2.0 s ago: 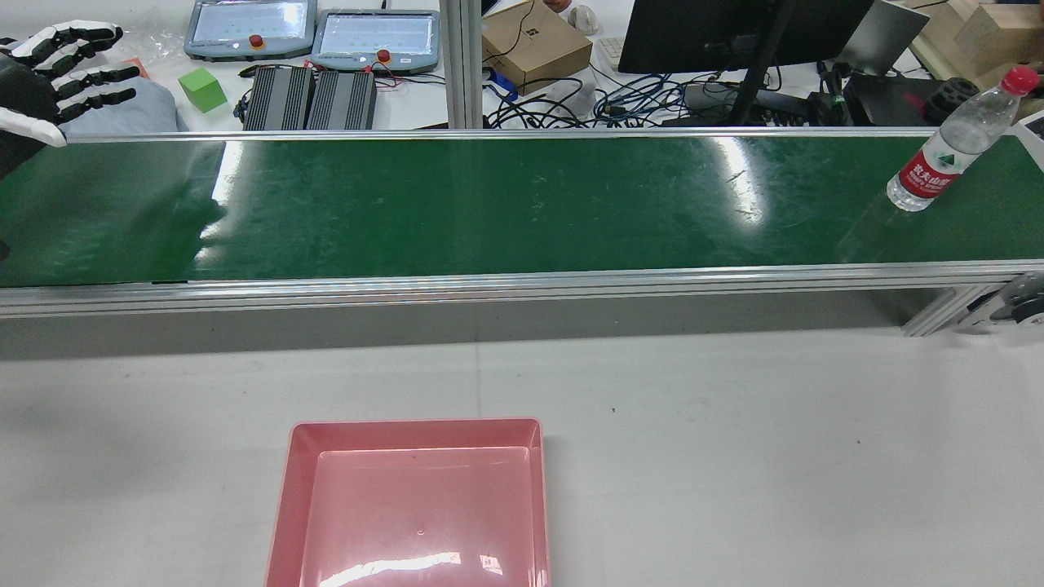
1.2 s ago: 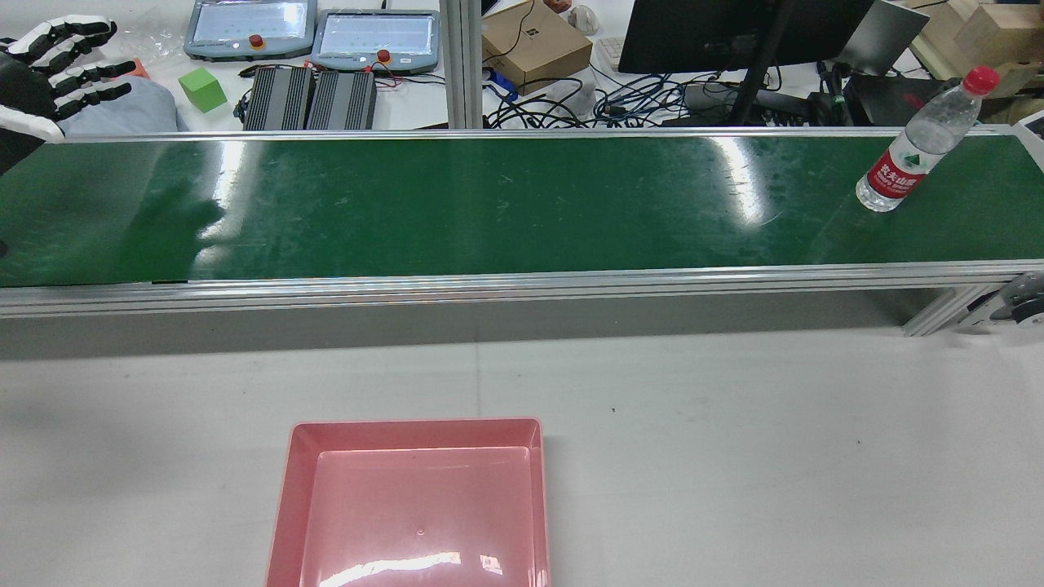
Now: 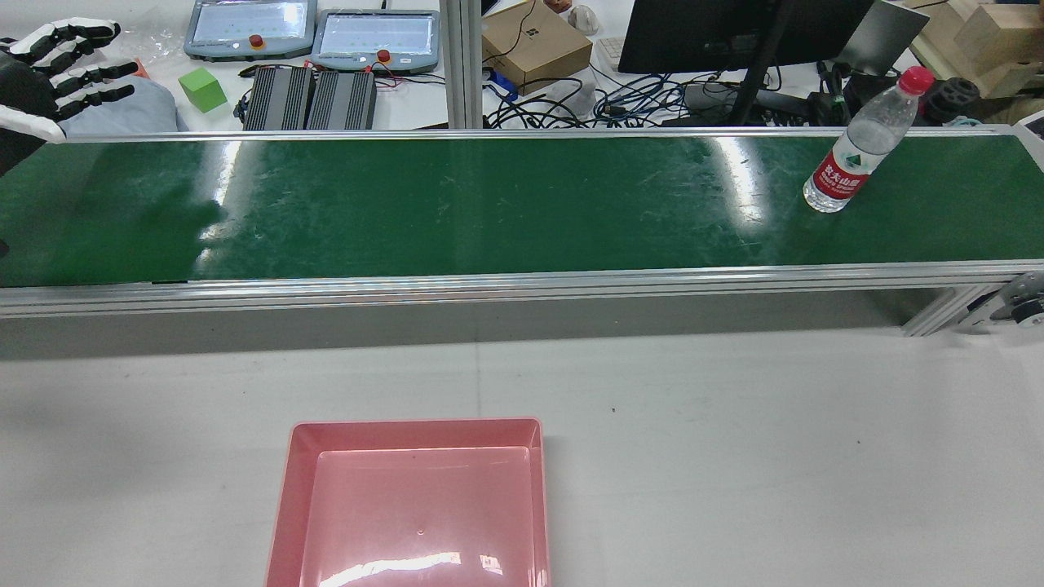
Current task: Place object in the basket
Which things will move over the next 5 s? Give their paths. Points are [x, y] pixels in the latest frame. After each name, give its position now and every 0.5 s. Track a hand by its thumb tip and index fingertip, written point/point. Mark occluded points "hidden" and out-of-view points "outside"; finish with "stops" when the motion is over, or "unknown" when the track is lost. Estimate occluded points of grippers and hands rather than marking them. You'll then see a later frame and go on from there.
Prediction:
clear water bottle with red cap: [863, 145] [838, 145] [816, 145] [791, 145] [766, 145] [741, 145] [716, 145] [689, 145] [664, 145] [639, 145] [613, 145]
five-fingered robot hand: [64, 137]/[117, 28] [64, 137]/[117, 28] [60, 135]/[116, 26] [59, 134]/[115, 25] [58, 133]/[115, 23] [59, 134]/[115, 24] [67, 141]/[120, 29] [73, 148]/[124, 35] [72, 154]/[127, 37] [83, 161]/[137, 42] [86, 164]/[136, 46]

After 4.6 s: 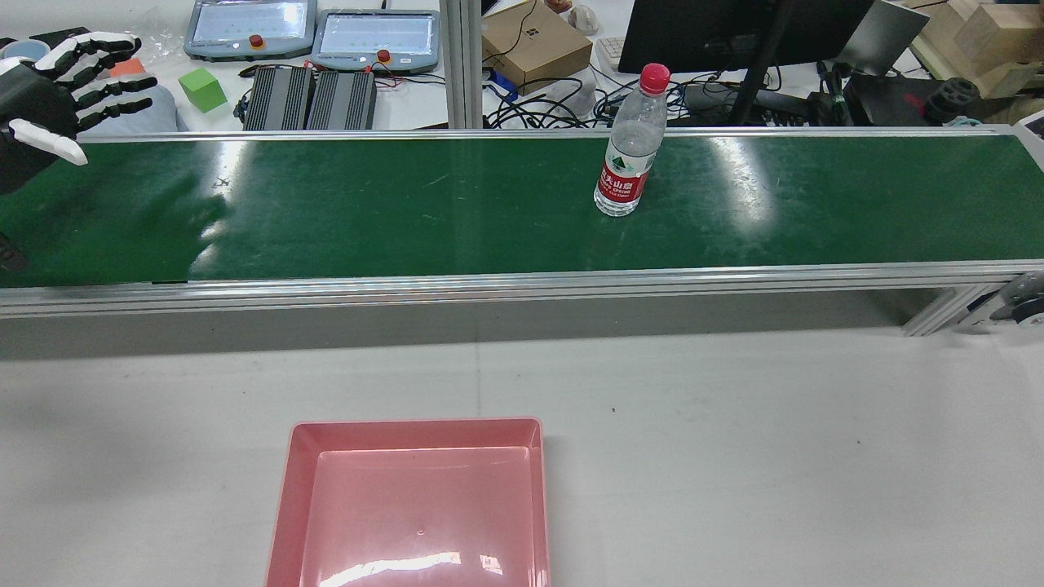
clear water bottle with red cap: [631, 145] [606, 145] [581, 145] [556, 145] [527, 145] [500, 145] [473, 145] [446, 145] [418, 145] [391, 145] [363, 145]
five-fingered robot hand: [85, 161]/[139, 42] [86, 165]/[135, 48] [89, 164]/[137, 48] [93, 158]/[144, 42] [91, 160]/[145, 44] [96, 157]/[146, 39] [133, 154]/[175, 38] [190, 153]/[222, 40] [225, 153]/[246, 42] [243, 170]/[266, 56] [251, 177]/[281, 58]

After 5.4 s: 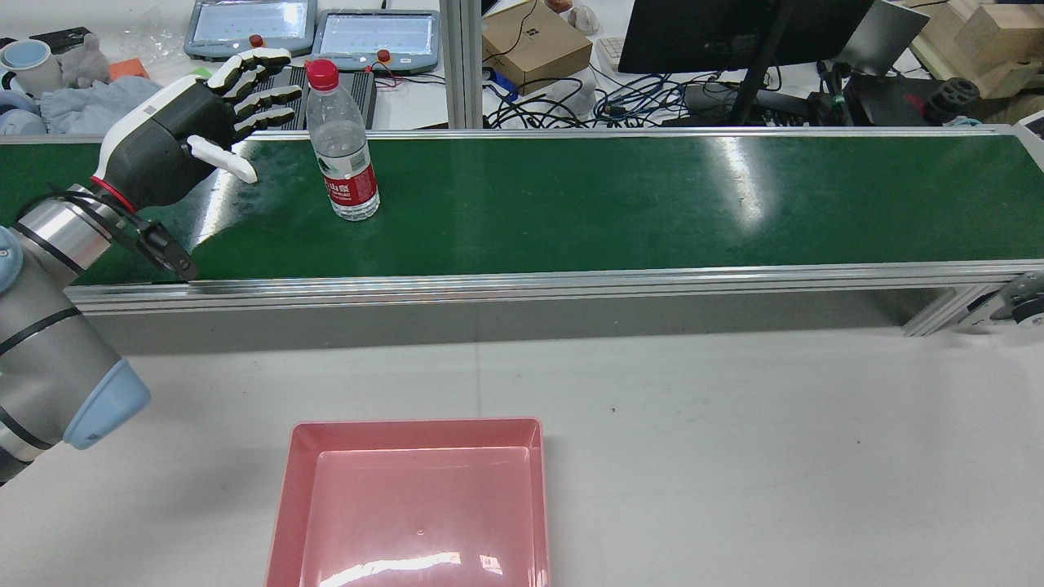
clear water bottle with red cap: [341, 145] [312, 145] [282, 145] [261, 142] [240, 139] [232, 130] [272, 233] [351, 329] [391, 379] [395, 414] [415, 468]
five-fingered robot hand: [254, 179]/[289, 55] [272, 192]/[300, 72] [279, 192]/[313, 83] [268, 190]/[295, 86] [258, 187]/[277, 88] [250, 186]/[281, 73] [279, 311]/[334, 165] [365, 418]/[420, 260] [405, 467]/[463, 291] [375, 466]/[463, 269] [328, 463]/[420, 247]

